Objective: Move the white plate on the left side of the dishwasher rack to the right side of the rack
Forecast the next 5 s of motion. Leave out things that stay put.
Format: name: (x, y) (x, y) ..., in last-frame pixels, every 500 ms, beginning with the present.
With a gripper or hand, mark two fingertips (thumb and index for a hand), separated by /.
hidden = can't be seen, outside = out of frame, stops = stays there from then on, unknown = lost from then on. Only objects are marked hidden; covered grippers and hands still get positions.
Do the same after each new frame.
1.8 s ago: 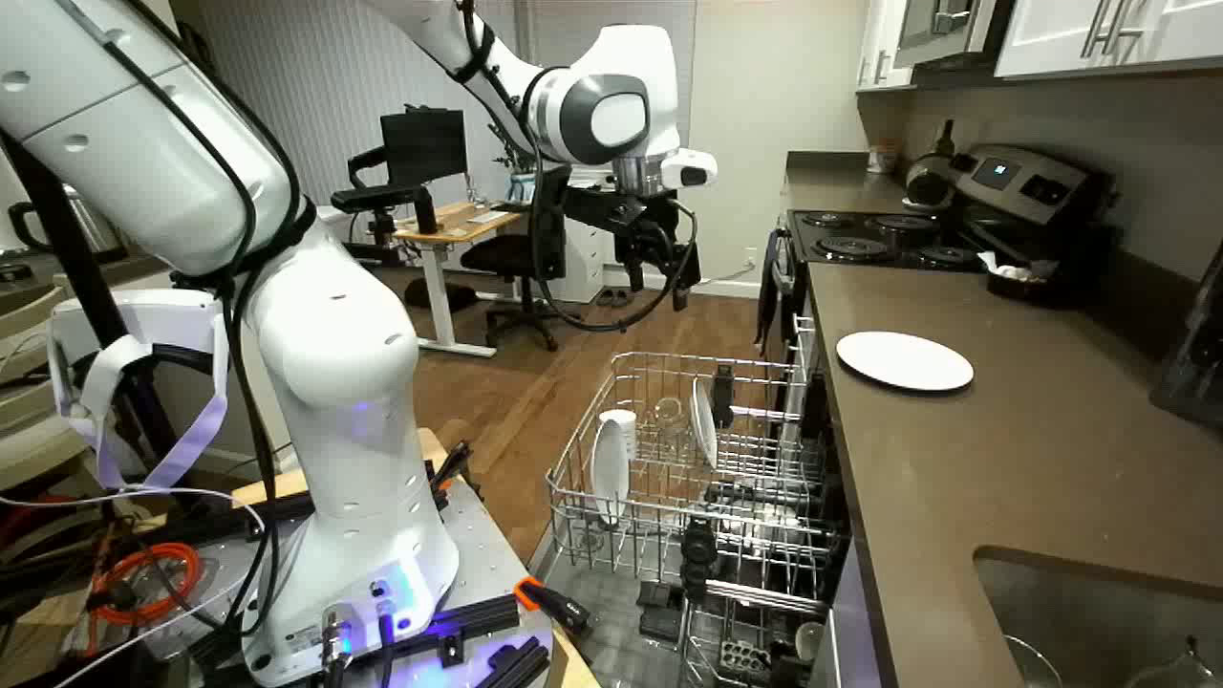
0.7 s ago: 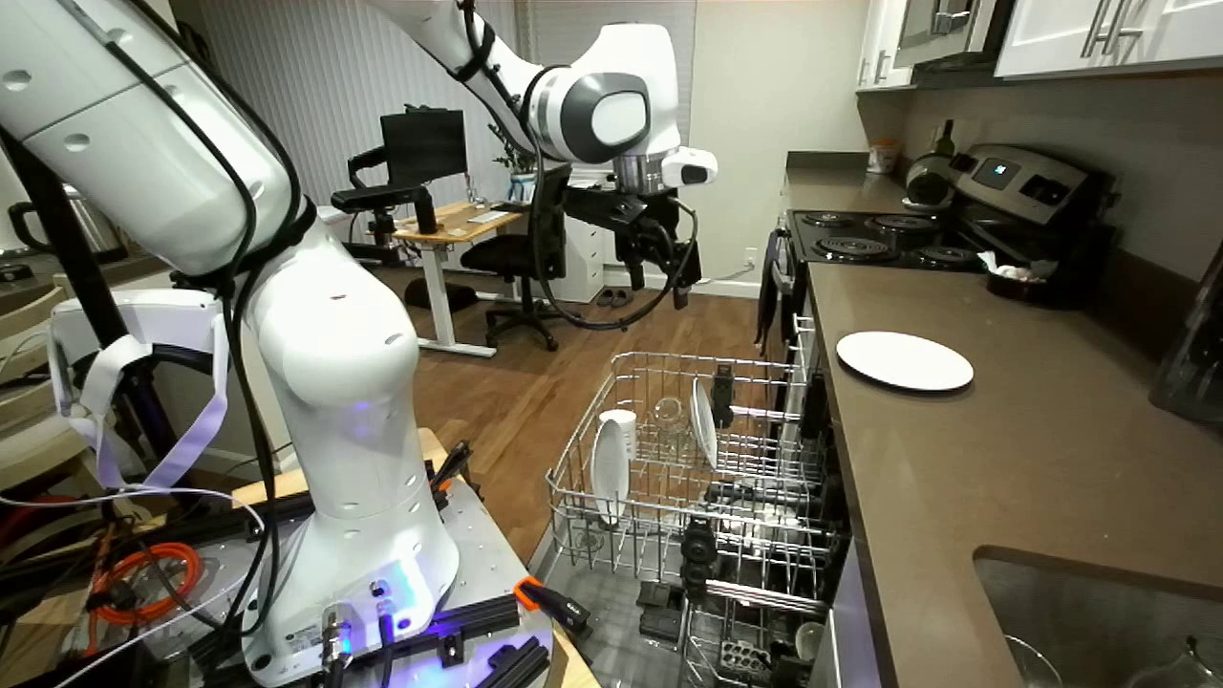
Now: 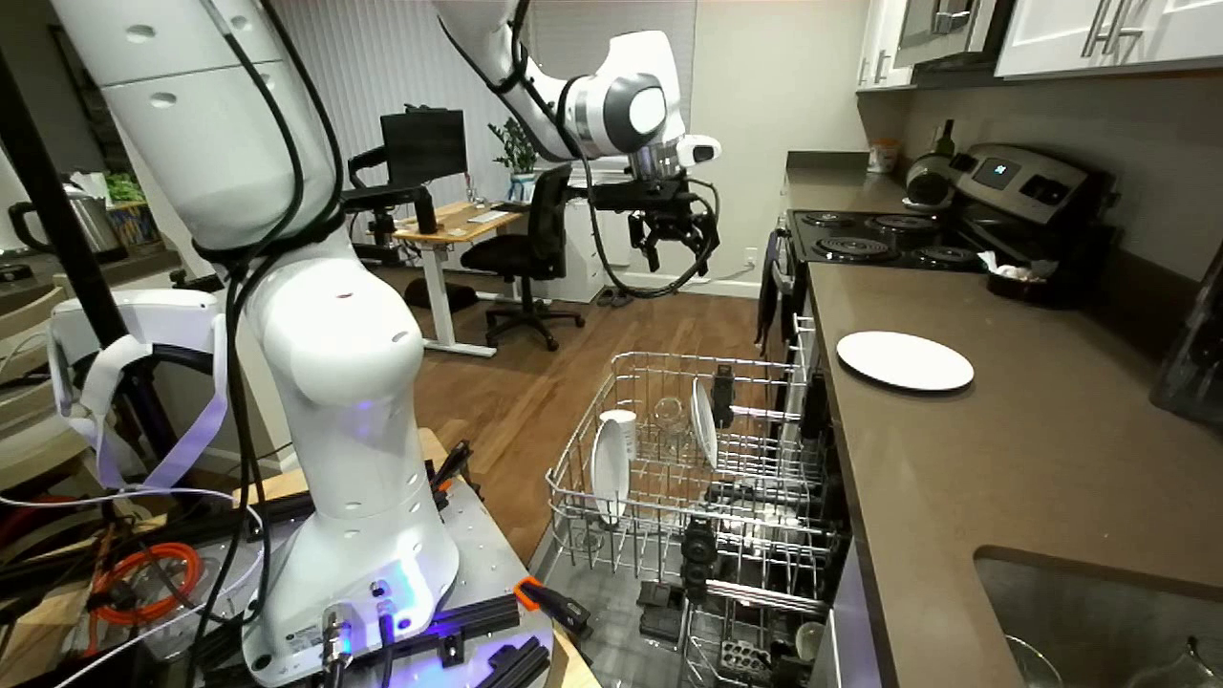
human hand: outside (6, 325)/(25, 339) (10, 378)/(50, 386) outside outside (6, 289)/(27, 302) outside outside outside outside outside
gripper: (701, 275)/(657, 271) (727, 281)/(682, 286) (731, 318)/(688, 321) (725, 352)/(682, 353) (719, 356)/(678, 358) (706, 371)/(666, 371) (709, 389)/(670, 389) (723, 393)/(689, 392) (711, 397)/(697, 396) stops

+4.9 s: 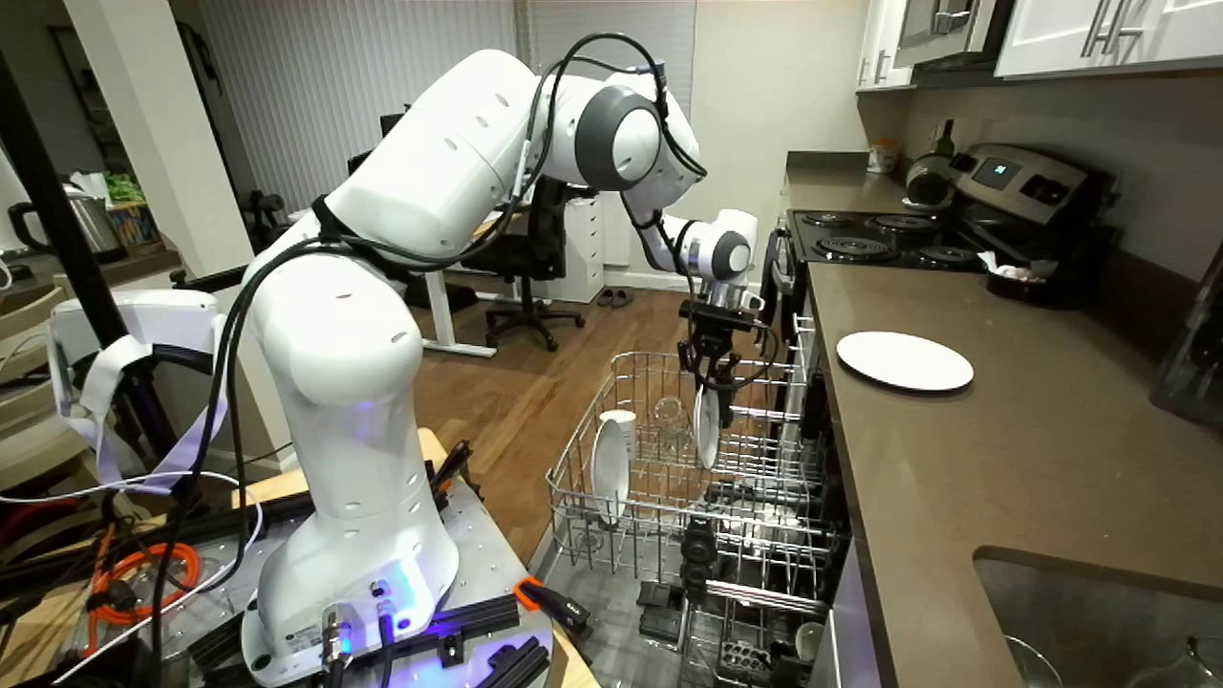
small white plate: (707, 424) (703, 418) (700, 411) (690, 413) (667, 430) (649, 426) (640, 421) (637, 426) (637, 435) (638, 445) (639, 456)
gripper: (704, 393)/(698, 392) (711, 380)/(705, 379) (705, 368)/(699, 366) (689, 379)/(683, 377) (661, 398)/(655, 396) (640, 395)/(634, 393) (634, 389)/(628, 387) (629, 396)/(623, 395) (628, 405)/(622, 403) (627, 418)/(621, 416) (628, 426)/(622, 425)

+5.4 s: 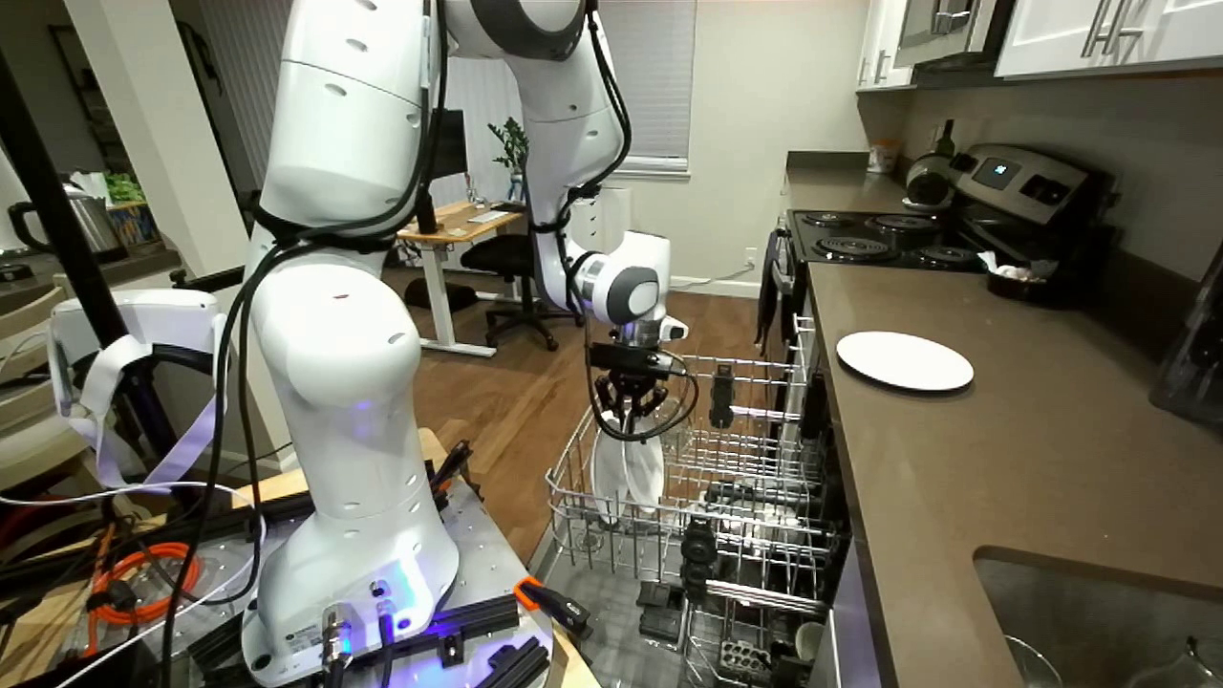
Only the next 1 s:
gripper: (629, 432)/(623, 431) (632, 450)/(625, 448) (645, 452)/(616, 444)

